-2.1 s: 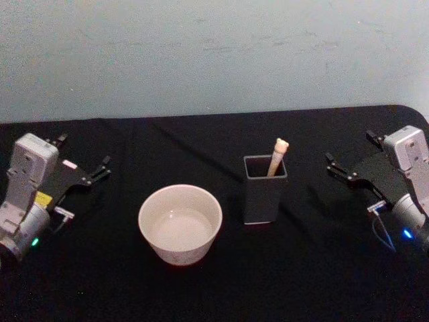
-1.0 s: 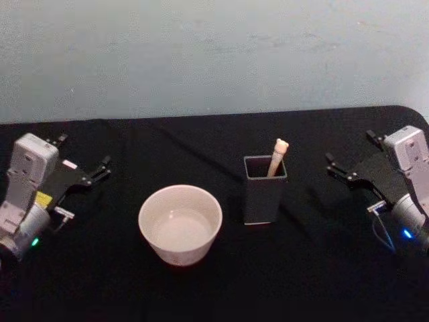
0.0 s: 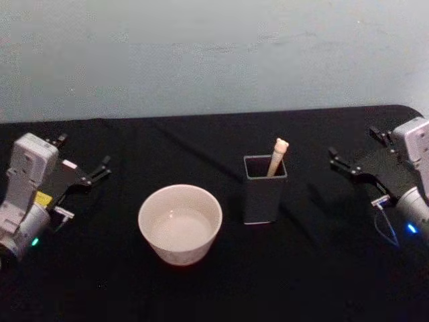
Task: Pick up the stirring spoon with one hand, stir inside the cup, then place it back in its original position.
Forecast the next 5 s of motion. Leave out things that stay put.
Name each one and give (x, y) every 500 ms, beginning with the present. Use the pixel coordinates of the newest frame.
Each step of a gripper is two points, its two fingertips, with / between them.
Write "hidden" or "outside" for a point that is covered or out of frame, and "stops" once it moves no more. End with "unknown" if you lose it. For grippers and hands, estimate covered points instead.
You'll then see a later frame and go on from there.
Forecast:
robot's right gripper: (335, 150)/(374, 130) (323, 168)/(358, 146) (299, 191)/(328, 162) (284, 174)/(313, 148) (272, 159)/(301, 136) (267, 154)/(295, 132) (267, 157)/(295, 135) (266, 160)/(293, 138) (266, 160)/(293, 138) (269, 156)/(288, 140) (277, 151)/(284, 146)

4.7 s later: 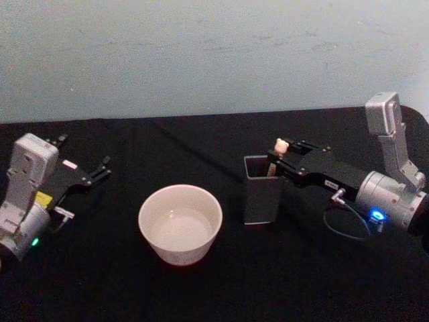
metal spoon with beige handle: (270, 176) (271, 176) (271, 176) (272, 168) (276, 150) (268, 141) (256, 134) (232, 150) (206, 180) (185, 204) (168, 207)
robot's right gripper: (272, 153)/(286, 143) (277, 151)/(283, 146) (276, 153)/(282, 148) (279, 143)/(286, 138) (287, 120)/(294, 116) (295, 100)/(301, 95) (281, 89)/(287, 84) (241, 121)/(246, 115) (210, 151)/(215, 144) (186, 176)/(191, 168) (168, 179)/(173, 171)

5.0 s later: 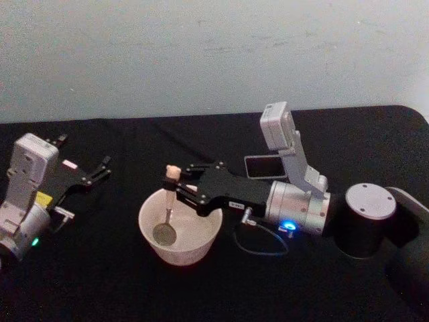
metal spoon with beige handle: (168, 207) (182, 192) (196, 176) (200, 209) (178, 218) (185, 215) (193, 212) (200, 209) (197, 200) (193, 191) (190, 181)
robot's right gripper: (168, 179)/(173, 171) (167, 155)/(173, 148) (193, 147)/(198, 140) (200, 184)/(204, 176) (175, 195)/(179, 186) (169, 163)/(174, 156) (196, 154)/(201, 147) (200, 185)/(205, 178) (179, 194)/(184, 186) (168, 170)/(173, 163) (187, 155)/(193, 148)

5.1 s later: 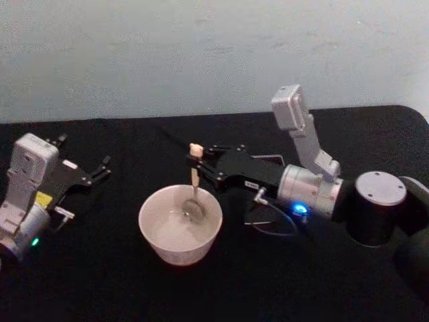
metal spoon with beige handle: (194, 183) (201, 205) (188, 199) (194, 181) (207, 155) (232, 128) (263, 115) (282, 119) (279, 138) (273, 157) (270, 169)
robot's right gripper: (192, 157)/(197, 151) (199, 177)/(204, 170) (187, 170)/(193, 163) (193, 151)/(199, 145) (210, 123)/(216, 119) (243, 87)/(249, 84) (278, 79)/(284, 75) (297, 85)/(303, 82) (289, 106)/(295, 103) (281, 128)/(287, 125) (277, 141)/(283, 138)

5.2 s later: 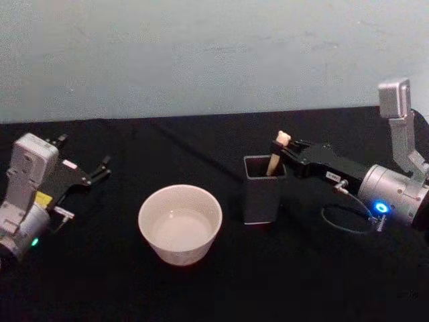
robot's right gripper: (277, 144)/(283, 141) (277, 148)/(283, 145) (277, 148)/(283, 145) (272, 149)/(285, 142) (267, 153)/(291, 139) (293, 95)/(326, 87) (309, 130)/(347, 121) (307, 149)/(344, 139) stops

